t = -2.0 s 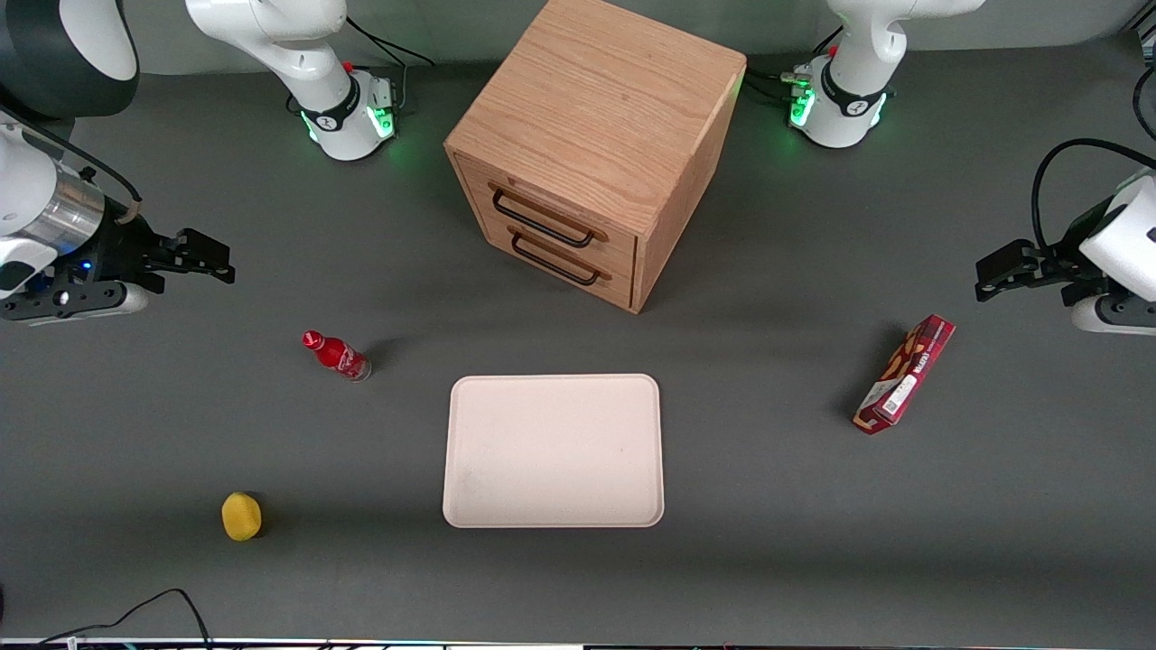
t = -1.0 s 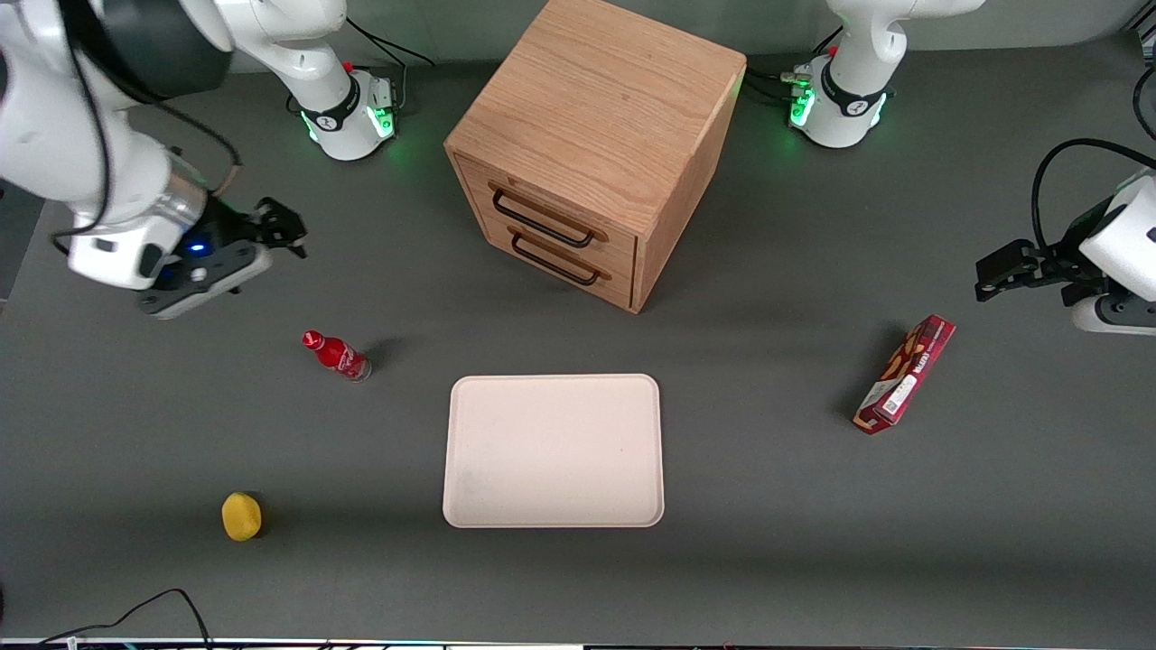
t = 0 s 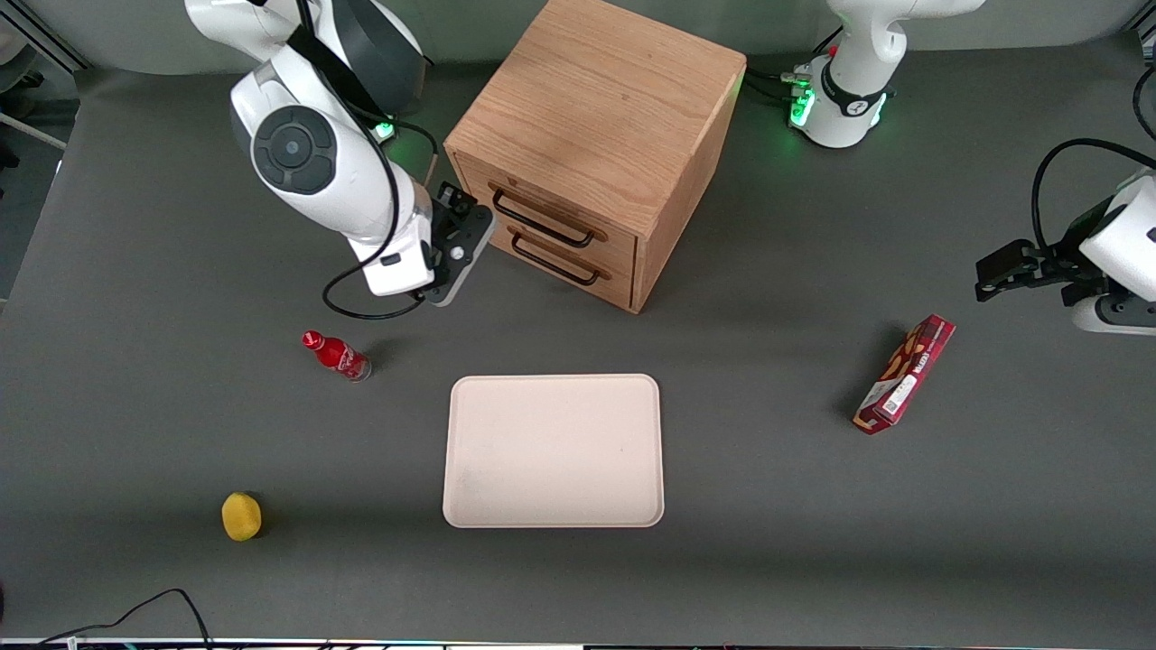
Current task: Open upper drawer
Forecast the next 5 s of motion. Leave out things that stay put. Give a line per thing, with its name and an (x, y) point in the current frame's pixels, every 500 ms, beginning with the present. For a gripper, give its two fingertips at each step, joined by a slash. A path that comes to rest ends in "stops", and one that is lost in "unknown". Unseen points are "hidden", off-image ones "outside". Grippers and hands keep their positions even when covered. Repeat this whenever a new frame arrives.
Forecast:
upper wooden drawer with black handle: (585, 159) (585, 159) (585, 159) (585, 159) (585, 159) (585, 159) (585, 159) (584, 161) (580, 165) (579, 169) (571, 182)
gripper: (439, 280)/(471, 228) (477, 282)/(510, 232) (509, 280)/(541, 231) (514, 281)/(546, 233) (520, 280)/(550, 232) (525, 279)/(555, 230) (525, 280)/(555, 231) (529, 284)/(559, 236) (523, 297)/(552, 250) (522, 300)/(551, 253) (511, 311)/(541, 265)

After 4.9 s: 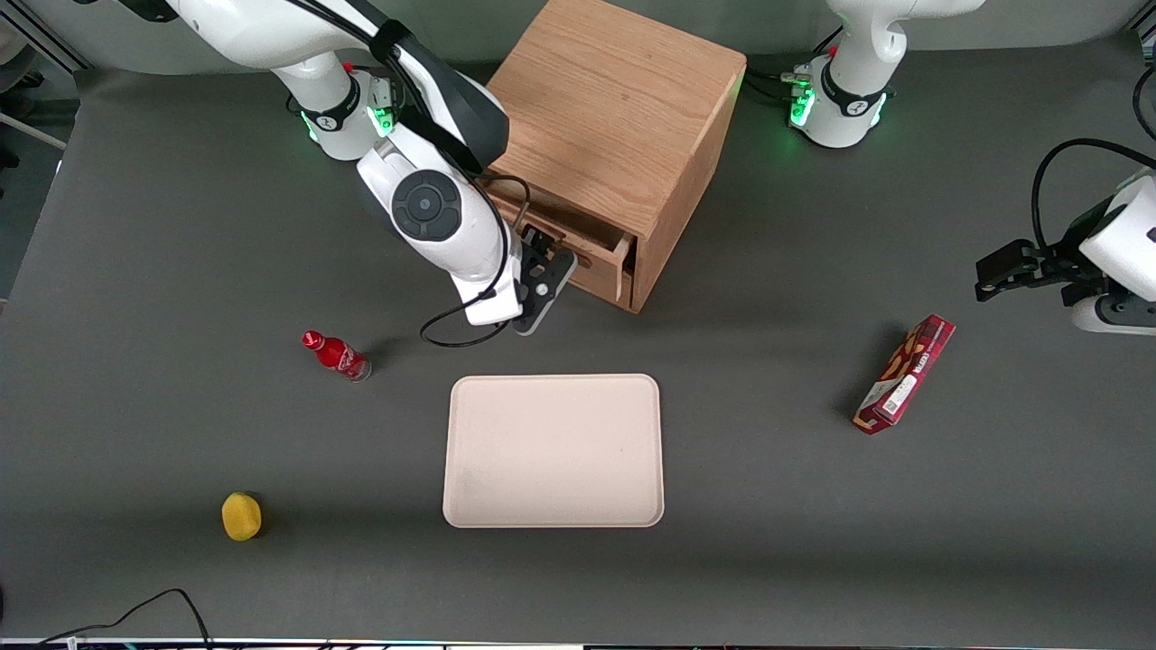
upper wooden drawer with black handle: (573, 181) (566, 190) (558, 202) (551, 213) (542, 228) (532, 243) (524, 255) (516, 268) (507, 281) stops
gripper: (513, 309)/(543, 263) (501, 318)/(533, 273) (492, 330)/(524, 284) (482, 346)/(514, 299) (474, 363)/(506, 315) (459, 383)/(493, 335) (448, 396)/(480, 347) (437, 409)/(468, 358) (415, 426)/(446, 374) (415, 423)/(446, 371) (420, 417)/(451, 363)

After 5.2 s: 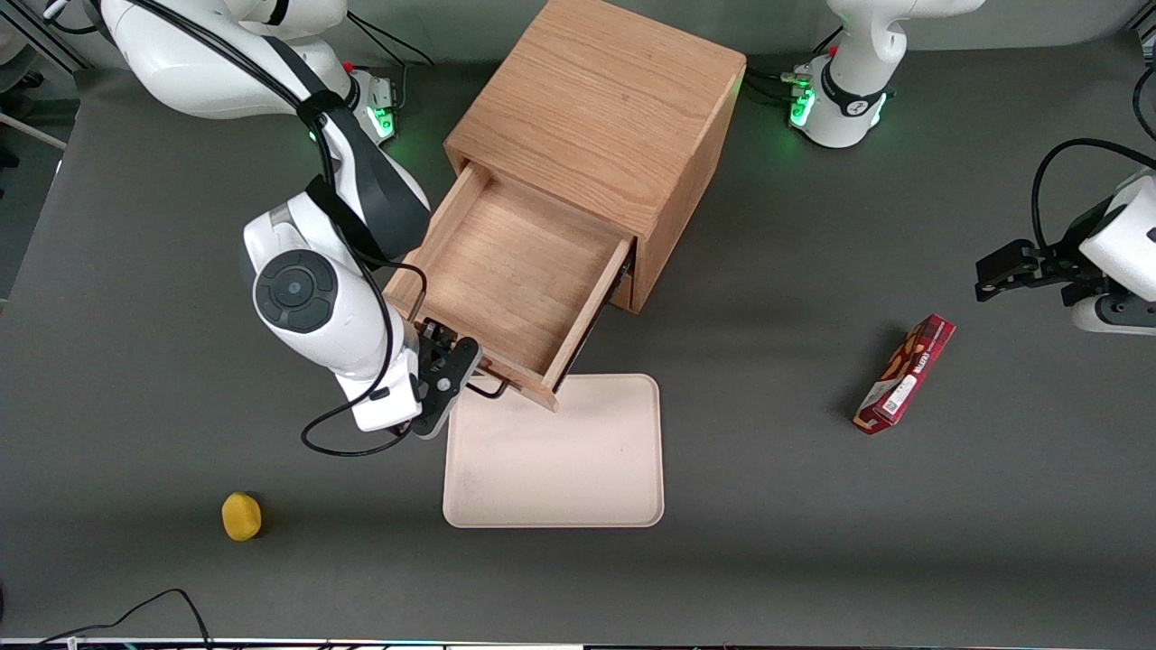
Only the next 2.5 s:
gripper: (415, 416)/(447, 362) (375, 413)/(411, 359) (264, 384)/(315, 328) (92, 324)/(166, 288) (46, 266)/(116, 246) (87, 253)/(159, 236)

